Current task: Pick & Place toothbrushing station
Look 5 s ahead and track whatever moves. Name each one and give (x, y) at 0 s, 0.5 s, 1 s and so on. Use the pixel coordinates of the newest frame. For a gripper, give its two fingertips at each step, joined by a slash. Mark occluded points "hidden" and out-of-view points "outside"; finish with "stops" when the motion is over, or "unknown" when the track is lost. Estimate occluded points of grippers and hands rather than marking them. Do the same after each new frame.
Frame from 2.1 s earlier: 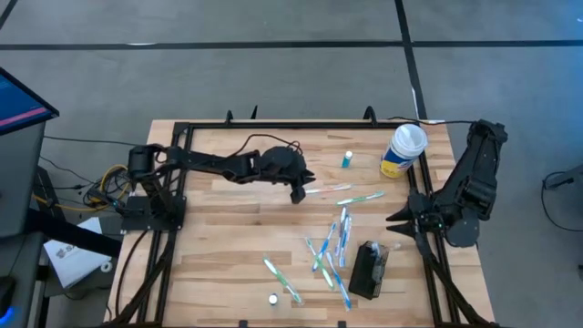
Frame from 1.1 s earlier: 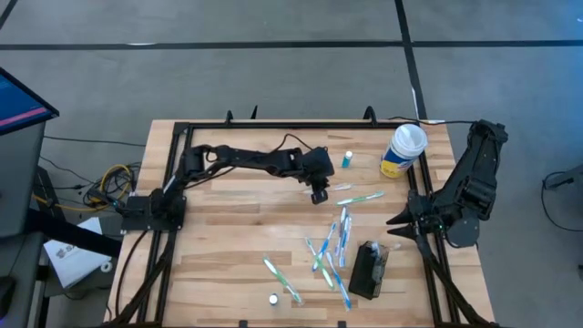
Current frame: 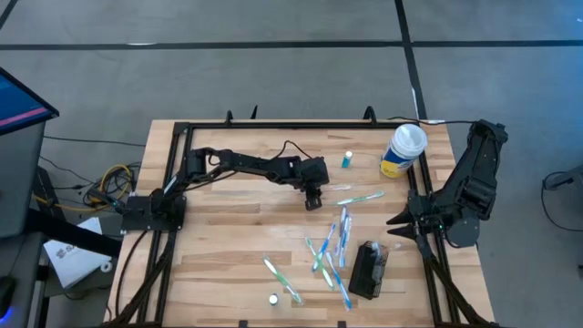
wrapped pink toothbrush: (328, 190) (328, 190) (336, 182) (352, 178) (367, 189) (378, 196) (388, 201) (390, 198) (388, 202) (387, 203) (383, 204)
robot's left gripper: (318, 187)/(320, 193) (320, 191)/(320, 192) (328, 184)/(328, 185) (340, 179)/(340, 179) (352, 189)/(352, 189) (359, 199)/(359, 199) (362, 203)/(362, 203) (363, 201)/(363, 201) (365, 205)/(365, 205) stops
robot's right gripper: (387, 231)/(386, 223) (387, 231)/(386, 223) (387, 230)/(386, 223) (386, 229)/(386, 222) (384, 221)/(384, 213) (382, 216)/(383, 208) (385, 213)/(385, 205) (389, 209)/(389, 201) (385, 208)/(385, 200) (382, 206)/(382, 205) (382, 207)/(382, 206)

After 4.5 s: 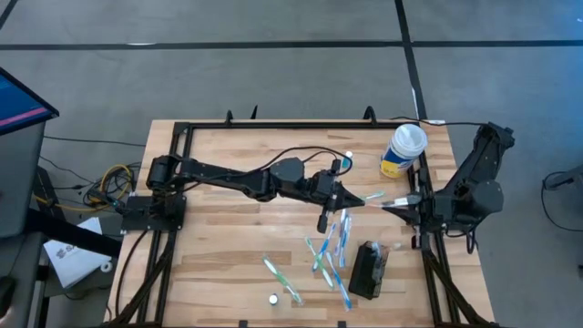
wrapped pink toothbrush: (387, 203) (383, 204) (378, 204) (371, 206) (364, 208) (361, 209) (359, 212) (356, 217) (347, 230) (338, 243) (334, 255)
robot's left gripper: (365, 204)/(365, 205) (364, 202)/(363, 207) (363, 203)/(361, 214) (363, 203)/(361, 215) (361, 209)/(359, 220) (360, 212)/(359, 218) (359, 214)/(359, 215) (359, 216)/(359, 217) (360, 225)/(360, 226) (346, 246)/(345, 247) (344, 260)/(344, 261)
robot's right gripper: (382, 206)/(382, 205) (382, 207)/(382, 206) (380, 208)/(380, 208) (372, 211)/(372, 210) (361, 212)/(361, 212) (357, 213)/(357, 212) (358, 217)/(358, 214) (362, 225)/(361, 217) (371, 230)/(370, 222) stops

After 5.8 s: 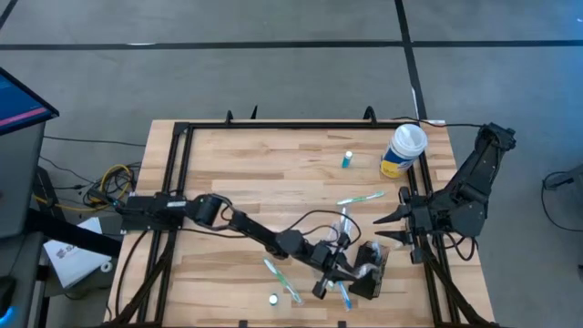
wrapped pink toothbrush: (357, 272) (367, 277) (368, 272) (368, 274) (369, 276) (368, 278) (367, 278) (366, 278) (366, 275) stops
robot's left gripper: (362, 279)/(362, 280) (372, 284)/(371, 285) (374, 277)/(374, 279) (378, 283)/(377, 285) (378, 284)/(376, 288) (377, 284)/(373, 291) (378, 285)/(374, 293) (380, 285)/(375, 293) (378, 283)/(374, 290) (383, 272)/(373, 289) (355, 268)/(345, 285)

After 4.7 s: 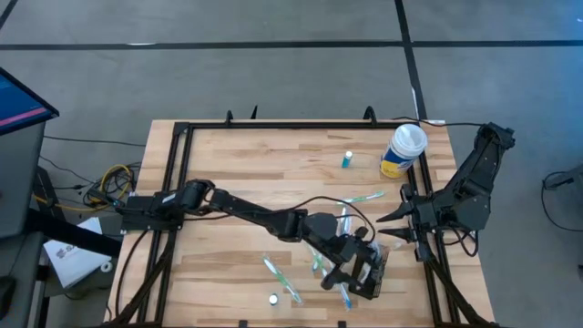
wrapped green toothbrush: (320, 262) (320, 262) (320, 262) (320, 262) (320, 262) (319, 262) (319, 262) (320, 261) (320, 253) (318, 224) (328, 224)
robot's left gripper: (378, 271)/(367, 289) (337, 249)/(331, 265) (313, 234)/(313, 245) (302, 226)/(302, 237) (301, 228)/(301, 238) (305, 230)/(305, 240) (307, 231)/(307, 239) (308, 233)/(308, 233) (316, 228)/(316, 228) (317, 212)/(317, 212) (325, 207)/(325, 207)
robot's right gripper: (378, 231)/(377, 222) (378, 231)/(377, 222) (378, 231)/(377, 222) (378, 231)/(377, 222) (378, 231)/(377, 222) (378, 231)/(377, 222) (378, 231)/(377, 222) (378, 231)/(377, 222) (377, 231)/(376, 223) (372, 225)/(371, 217) (363, 220)/(363, 212)

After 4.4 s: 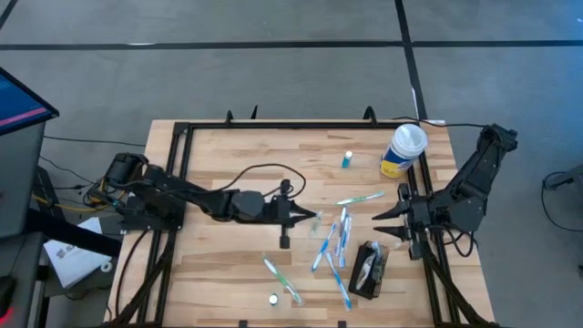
wrapped green toothbrush: (316, 224) (326, 224) (336, 223) (338, 223) (339, 223) (338, 224) (338, 224) (339, 223) (353, 228) (363, 226) (372, 229)
robot's left gripper: (317, 214)/(317, 214) (324, 206)/(324, 206) (337, 213)/(337, 213) (341, 215)/(341, 215) (341, 214)/(341, 214) (341, 215)/(341, 215) (341, 215)/(341, 215) (340, 212)/(340, 215) (335, 215)/(334, 220) stops
robot's right gripper: (373, 227)/(372, 219) (366, 221)/(365, 213) (356, 213)/(357, 205) (345, 219)/(346, 211) (343, 222)/(343, 214) (338, 218)/(338, 211) (334, 217)/(334, 216) (337, 218)/(337, 218) (356, 223)/(356, 223) (365, 221)/(365, 221) (373, 222)/(373, 222)

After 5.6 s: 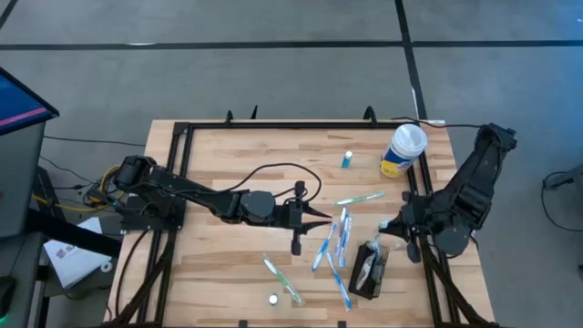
wrapped green toothbrush: (377, 236) (375, 241) (373, 243) stops
robot's left gripper: (332, 218)/(332, 221) (332, 218)/(332, 221) (332, 218)/(332, 221) (332, 218)/(332, 221) (332, 218)/(332, 222) (332, 218)/(332, 222) (327, 221)/(327, 224) (323, 230)/(323, 233) (322, 236)/(322, 239) (327, 230)/(328, 233) (325, 226)/(328, 233)
robot's right gripper: (379, 229)/(379, 229) (378, 232)/(378, 232) (375, 235)/(375, 235) (374, 238)/(374, 238) (374, 241)/(374, 236) (377, 241)/(377, 234) (382, 240)/(381, 233) (386, 235)/(385, 231) stops

